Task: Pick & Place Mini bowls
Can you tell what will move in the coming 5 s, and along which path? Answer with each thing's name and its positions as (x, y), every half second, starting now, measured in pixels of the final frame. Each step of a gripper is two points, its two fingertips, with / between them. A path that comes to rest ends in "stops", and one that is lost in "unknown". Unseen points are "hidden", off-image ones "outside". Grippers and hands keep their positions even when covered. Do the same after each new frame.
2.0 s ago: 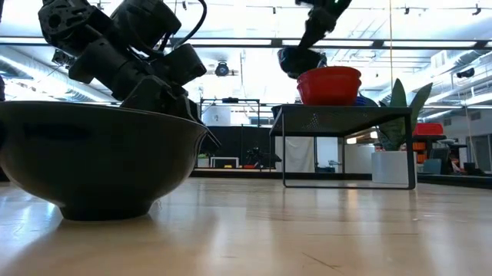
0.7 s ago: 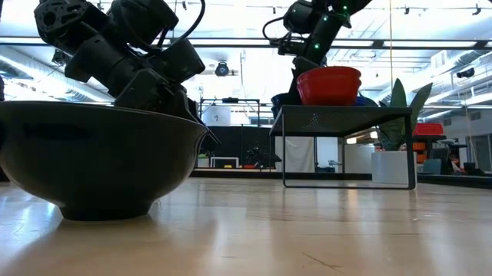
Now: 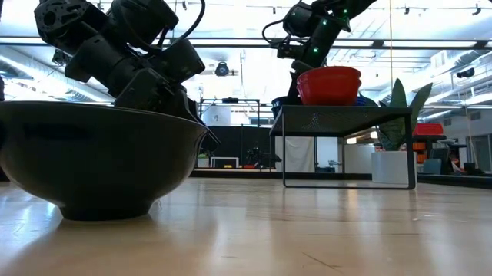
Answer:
robot's left gripper: (218, 147)/(214, 148) (218, 147)/(214, 148) (218, 147)/(214, 148) (218, 147)/(214, 148) (201, 116)/(199, 119) (118, 78)/(109, 75) (70, 127)/(62, 128) (78, 143)/(77, 147) (91, 152)/(89, 156) (88, 155)/(88, 155) (101, 150)/(100, 150)
robot's right gripper: (288, 101)/(289, 101) (287, 86)/(288, 87) (286, 90)/(286, 90) (287, 97)/(288, 97) (269, 30)/(269, 30) (308, 13)/(308, 13) (305, 39)/(305, 39) (305, 37)/(304, 37) (305, 41)/(305, 41) stops

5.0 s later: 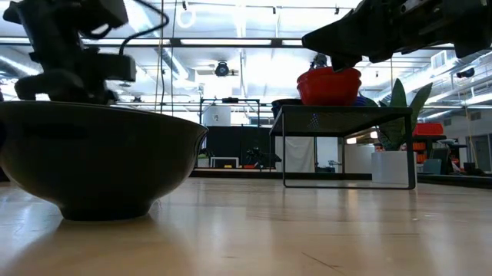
red mini bowl: hidden hidden hidden (257, 31) (267, 31) (323, 48) (379, 65) (435, 82) (373, 33) (342, 28) (332, 51)
robot's left gripper: (101, 150)/(100, 150) (155, 79)/(155, 79) (177, 21)/(176, 21) outside (230, 1)/(229, 1) outside outside (240, 58)/(230, 55) (231, 86)/(227, 84) stops
robot's right gripper: (306, 41)/(305, 42) (308, 37)/(307, 38) outside outside outside outside (355, 26)/(354, 27) outside (384, 9)/(383, 9) (327, 25)/(327, 25) (330, 51)/(330, 51)

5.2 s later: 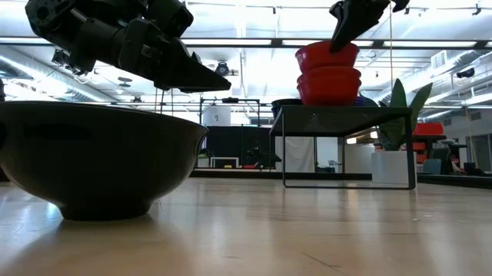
red mini bowl: (327, 60) (329, 74) (329, 76) (329, 76) (329, 75) (329, 74) (329, 75) stops
robot's left gripper: (229, 88)/(226, 85) (229, 87)/(226, 85) (229, 87)/(226, 85) (229, 87)/(226, 85) (229, 87)/(226, 85) (229, 88)/(226, 85) (229, 86)/(224, 83) (221, 57)/(214, 54) (99, 19)/(65, 9) (6, 53)/outside (9, 119)/outside
robot's right gripper: (332, 52)/(331, 52) (331, 69)/(331, 69) (332, 70)/(331, 70) (332, 70)/(330, 70) (336, 63)/(332, 64) (354, 32)/(347, 39) (338, 59)/(336, 60) (338, 29)/(336, 31) (343, 11)/(338, 16) (350, 21)/(345, 27) (350, 18)/(345, 24)

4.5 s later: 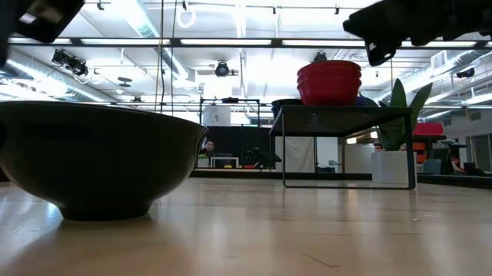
black mini bowl: (98, 159) (108, 159) (117, 160) (125, 160) (131, 159) (157, 119) (238, 15) (276, 34) (287, 72) (289, 88) (290, 95)
robot's left gripper: (6, 53)/outside (9, 119)/outside (79, 111)/outside (63, 134)/(35, 137) (86, 142)/(60, 146) (82, 119)/(79, 119) outside (272, 26)/(271, 26) (282, 76)/(282, 76) (283, 91)/(282, 91) (284, 92)/(284, 93)
robot's right gripper: (350, 21)/(345, 27) (350, 18)/(345, 24) (350, 21)/(345, 27) (352, 24)/(347, 30) (361, 18)/(355, 24) (361, 17)/(355, 24) (379, 5)/(371, 13) (362, 32)/(358, 39) (357, 50)/(353, 57) stops

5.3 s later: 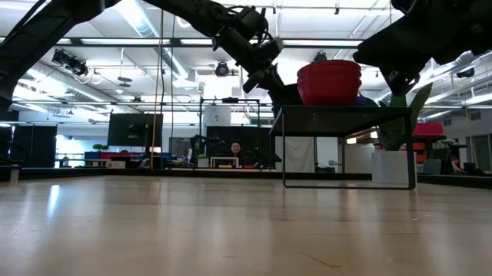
black mini bowl: (290, 95) (290, 100) (293, 99) (291, 102) stops
robot's left gripper: (284, 92)/(284, 93) (287, 95)/(286, 97) (290, 94)/(290, 96) (287, 98)/(287, 100) (287, 98)/(286, 100) (288, 96)/(286, 100) (287, 90)/(284, 97) (282, 88)/(279, 92) (281, 92)/(281, 92) (281, 94)/(281, 94) (260, 70)/(260, 70)
robot's right gripper: (359, 50)/(355, 57) (360, 49)/(356, 57) (361, 51)/(357, 58) (361, 52)/(357, 59) (361, 52)/(357, 59) (361, 52)/(357, 59) (363, 59)/(359, 66) (363, 59)/(359, 66) (363, 59)/(359, 65) (363, 59)/(359, 66) (364, 64)/(360, 70)

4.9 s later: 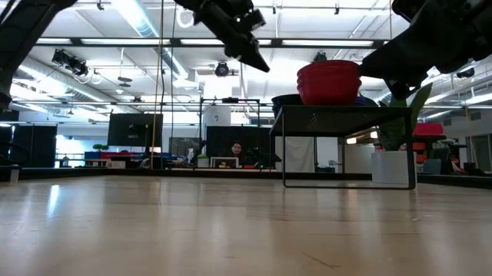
robot's left gripper: (268, 73)/(268, 73) (223, 88)/(223, 88) (166, 39)/(166, 39) (148, 46)/(148, 46) (138, 46)/(138, 46) (138, 47)/(138, 46) (140, 49)/(139, 49) (142, 62)/(142, 61) (128, 70)/(128, 69) (127, 62)/(126, 62) (127, 68)/(126, 67)
robot's right gripper: (364, 64)/(360, 70) (363, 66)/(359, 72) (336, 58)/(333, 62) (331, 62)/(329, 66) (353, 21)/(348, 28) outside (398, 18)/(398, 18) (388, 50)/(387, 50) (388, 52)/(388, 53) (388, 60)/(387, 61) (389, 75)/(388, 76)

